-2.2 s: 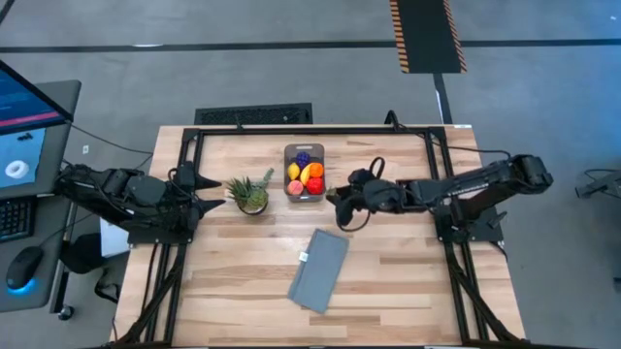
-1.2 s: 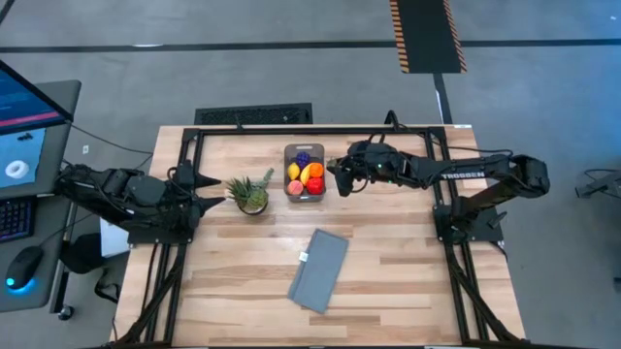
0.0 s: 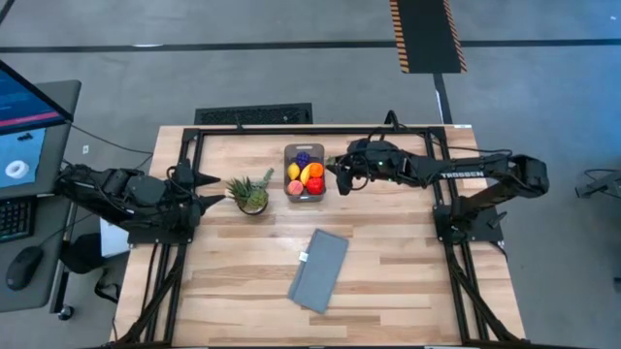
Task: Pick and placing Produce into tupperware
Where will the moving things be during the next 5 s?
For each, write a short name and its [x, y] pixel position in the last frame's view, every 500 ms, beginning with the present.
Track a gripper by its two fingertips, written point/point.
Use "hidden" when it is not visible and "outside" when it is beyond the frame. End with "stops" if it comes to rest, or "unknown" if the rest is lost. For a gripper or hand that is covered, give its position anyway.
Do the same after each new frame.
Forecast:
small strawberry with green top: [331, 162] [309, 166] [303, 170] [305, 173] [305, 175] [305, 177] hidden hidden [305, 180] stops
robot's left gripper: [222, 180]/[226, 195] [222, 180]/[227, 195] [222, 179]/[227, 194] [222, 179]/[226, 195] [222, 179]/[226, 195] [222, 179]/[226, 195] [222, 180]/[226, 195] [222, 181]/[226, 196] [222, 180]/[226, 196] [222, 180]/[227, 195] [212, 165]/[216, 178]
robot's right gripper: [326, 166]/[331, 159] [302, 170]/[307, 163] [294, 181]/[298, 175] [295, 181]/[299, 175] [296, 178]/[301, 172] [296, 180]/[301, 173] [294, 181]/[300, 174] [296, 176]/[303, 167] [299, 176]/[304, 166] [308, 178]/[311, 167] [334, 174]/[335, 162]

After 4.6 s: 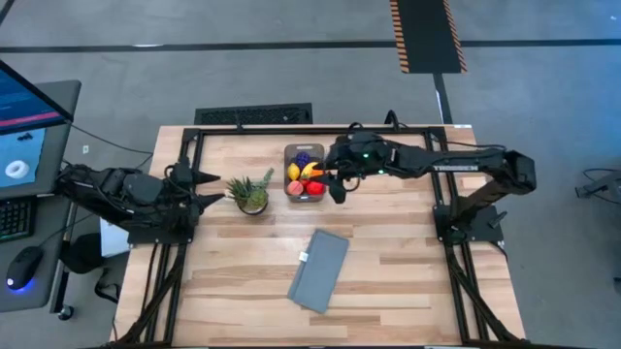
robot's left gripper: [222, 179]/[226, 194] [206, 157]/[210, 169] [204, 156]/[208, 167] [198, 145]/[208, 159] [191, 144]/[198, 162] [209, 158]/[215, 175] [218, 165]/[223, 180] [223, 170]/[228, 184] [235, 183]/[239, 196] stops
robot's right gripper: [311, 178]/[313, 167] [342, 168]/[344, 156] [393, 169]/[393, 155] [428, 164]/[429, 150] [435, 176]/[434, 162] [417, 190]/[413, 178] [413, 197]/[409, 185] [410, 197]/[407, 185] [400, 202]/[397, 191] [396, 204]/[393, 193] [390, 205]/[389, 194]

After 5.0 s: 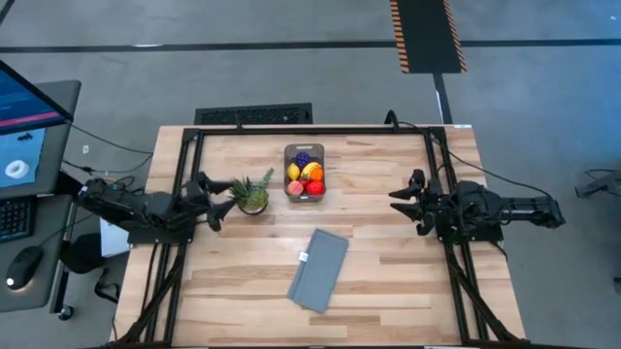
robot's left gripper: [235, 183]/[240, 196] [238, 184]/[241, 202] [241, 186]/[243, 203] [243, 194]/[243, 211] stops

